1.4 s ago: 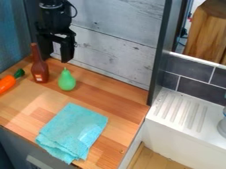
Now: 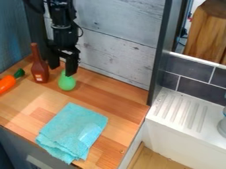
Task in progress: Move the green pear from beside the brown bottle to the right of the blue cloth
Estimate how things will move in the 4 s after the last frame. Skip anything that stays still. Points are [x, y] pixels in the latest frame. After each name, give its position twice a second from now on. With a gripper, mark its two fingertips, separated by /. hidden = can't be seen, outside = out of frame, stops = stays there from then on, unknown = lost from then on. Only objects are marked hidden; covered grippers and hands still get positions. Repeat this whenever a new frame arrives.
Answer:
green pear: [67, 81] [68, 81] [68, 82] [70, 78] [83, 88] [99, 102] [109, 109] [111, 107] [113, 105]
black robot gripper: [54, 69]/[69, 76] [60, 76]/[74, 83] [61, 77]/[72, 83] [64, 72]/[72, 77] [77, 81]/[84, 87] [93, 94]/[99, 101] [100, 98]/[107, 105] [93, 86]/[103, 95] [87, 75]/[100, 85]

